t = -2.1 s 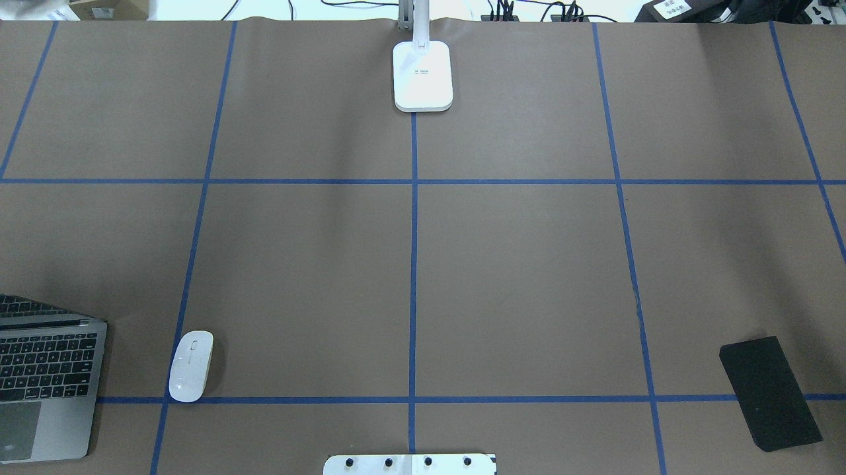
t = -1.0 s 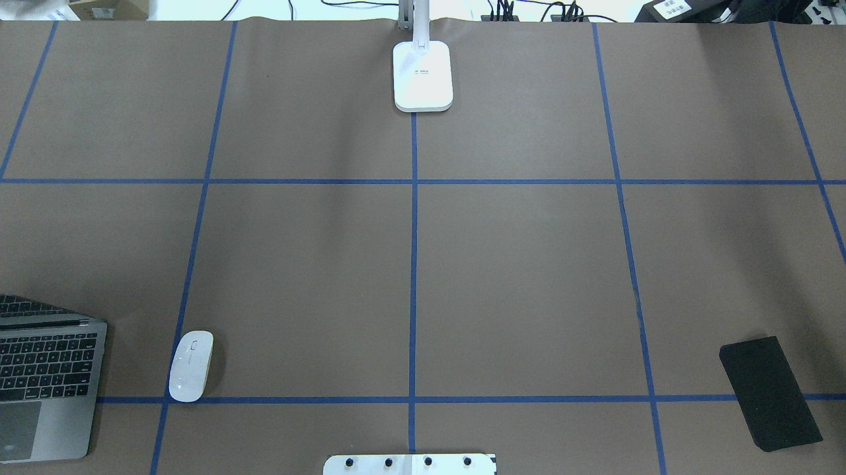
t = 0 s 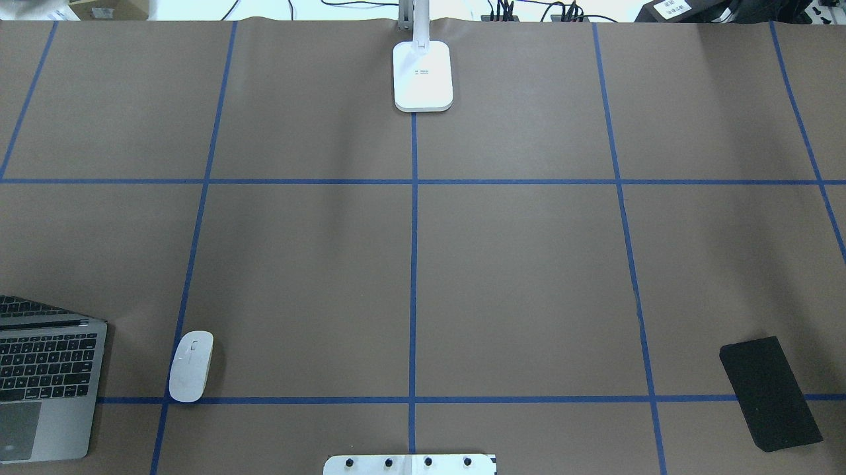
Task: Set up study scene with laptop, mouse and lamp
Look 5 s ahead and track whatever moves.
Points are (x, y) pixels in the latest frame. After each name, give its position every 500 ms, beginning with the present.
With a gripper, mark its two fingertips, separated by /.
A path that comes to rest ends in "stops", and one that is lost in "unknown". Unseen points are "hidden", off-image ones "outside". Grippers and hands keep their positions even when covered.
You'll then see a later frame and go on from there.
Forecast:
open grey laptop: (45, 381) (45, 381) (45, 381) (45, 381) (45, 381) (45, 381) (45, 381) (49, 386) (65, 367) (85, 339) (105, 310)
robot's left gripper: outside outside outside outside outside outside outside outside outside outside (30, 219)/(33, 215)

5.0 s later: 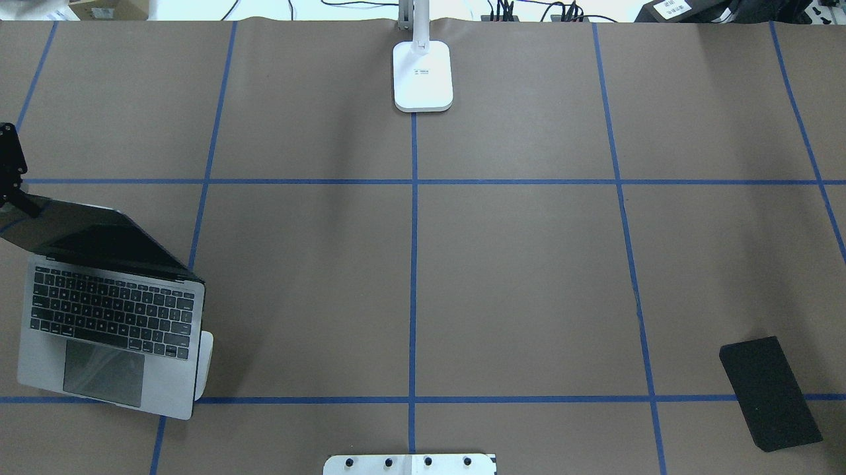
open grey laptop: (107, 307) (132, 273) (185, 243) (242, 214) (286, 194) (321, 179) (355, 165) (367, 164) (369, 173) stops
robot's left gripper: (33, 216)/(35, 212) (61, 179)/(64, 175) (118, 138)/(120, 135) (201, 115)/(203, 112) (272, 107)/(273, 104) (316, 90)/(317, 87) (338, 87)/(339, 85) (358, 86)/(358, 83) (359, 102)/(360, 99) (357, 106)/(357, 100) (354, 116)/(359, 81)

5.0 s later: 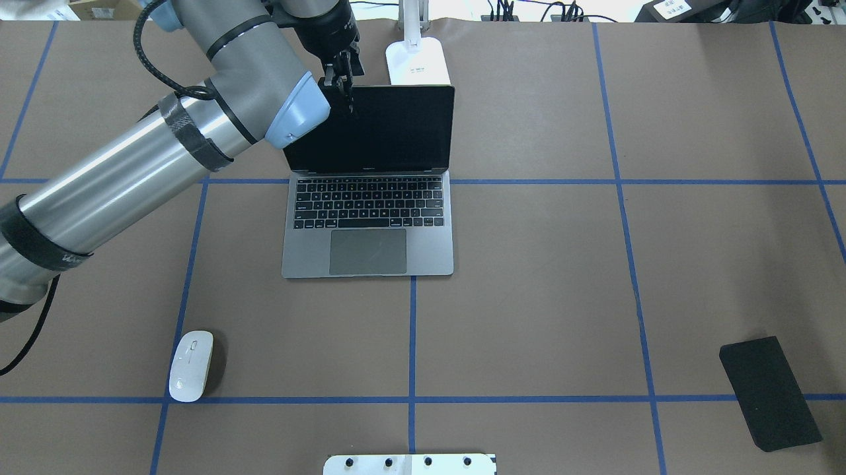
robot's left gripper: (354, 116)/(359, 80) (355, 111)/(362, 63) (323, 117)/(339, 66) (245, 159)/(284, 104) (181, 183)/(241, 141) (71, 192)/(142, 166) outside/(19, 165) outside outside outside outside
robot's right gripper: outside outside outside outside outside outside outside outside (818, 274)/outside (794, 321)/(830, 320) (780, 348)/(815, 342)

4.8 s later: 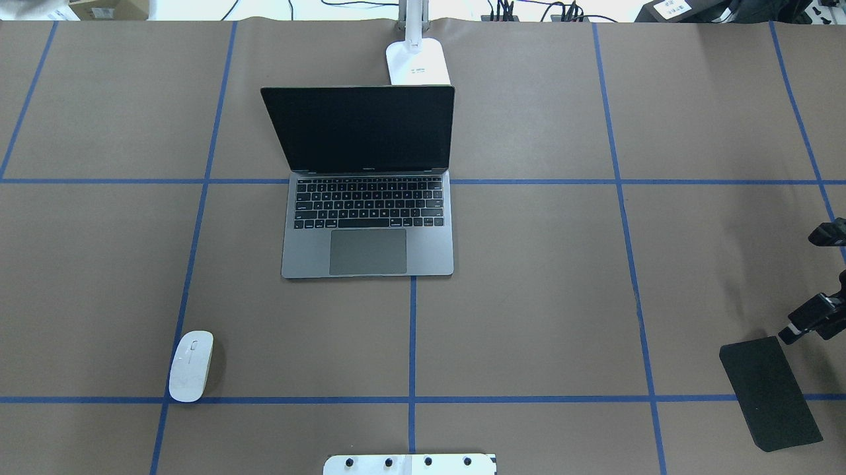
black mouse pad: (771, 393) (771, 393) (771, 393) (770, 394) (768, 395) (754, 388) (730, 345) (700, 291) (672, 240) (642, 205) (612, 208)
robot's right gripper: (787, 338)/(821, 334) (775, 357)/(810, 349) (771, 364)/(806, 357) (769, 370)/(801, 363) (776, 371)/(786, 370) (772, 365)/(772, 365) (751, 333)/(751, 333) (704, 254)/(705, 254) (671, 189)/(672, 189) (644, 180)/(645, 180) (613, 181)/(614, 181)

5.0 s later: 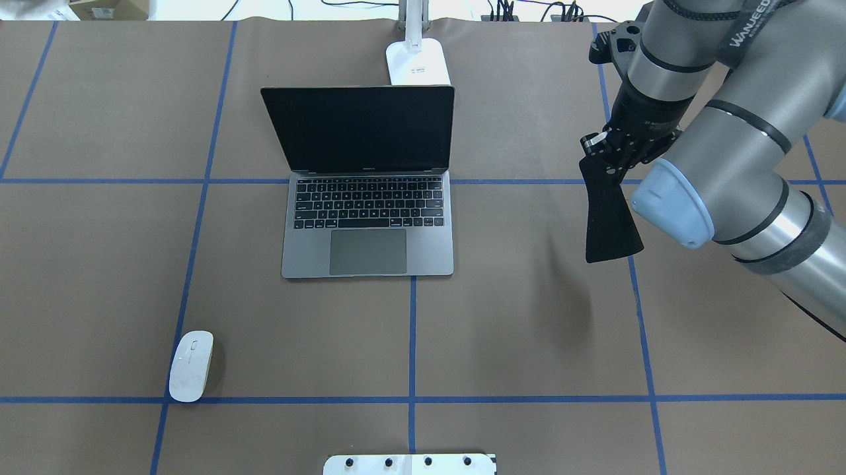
black mouse pad: (609, 208) (586, 201) (557, 233) (550, 241) stops
robot's left gripper: outside outside outside outside outside outside outside/(9, 181) (56, 228)/(122, 227) (119, 266)/(177, 269) (155, 303)/(209, 309) (169, 331)/(221, 340)
robot's right gripper: (611, 180)/(612, 180) (587, 171)/(588, 171) (573, 177)/(592, 174) (556, 175)/(613, 166) (583, 183)/(641, 174) (619, 199)/(676, 188) (655, 217)/(711, 201) (693, 225)/(746, 206) (738, 226)/(789, 204) (767, 232)/(815, 206) (783, 234)/(829, 206)

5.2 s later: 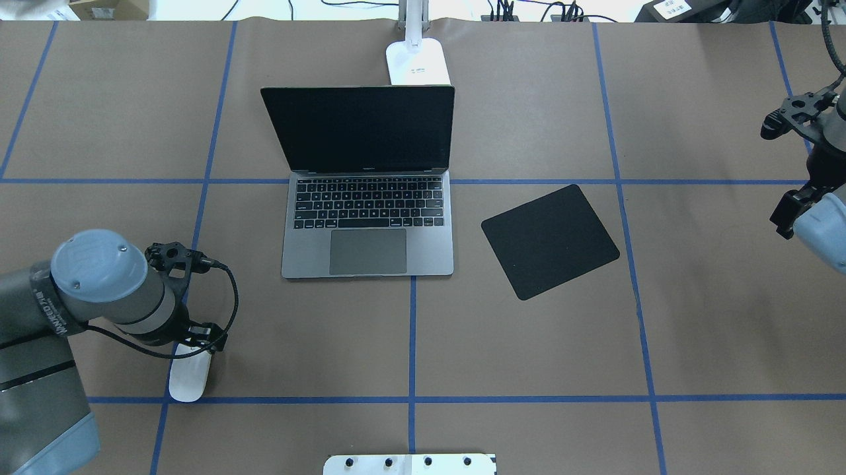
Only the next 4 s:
white computer mouse: (190, 365) (173, 371) (173, 372) (177, 373) (184, 376) (191, 378) (226, 360) (284, 331) (355, 303)
robot's left gripper: (162, 337)/(213, 347) (158, 354)/(209, 363) (161, 357)/(212, 366) (163, 359)/(210, 368) (170, 362)/(203, 368) (177, 364)/(209, 370) (214, 349)/(247, 354) (269, 319)/(304, 322) (336, 297)/(372, 296)
robot's right gripper: (785, 234)/(830, 206) (787, 233)/(832, 206) (787, 233)/(833, 206) (787, 233)/(832, 205) (787, 233)/(832, 206) (786, 232)/(832, 205) (793, 228)/(840, 201) outside outside

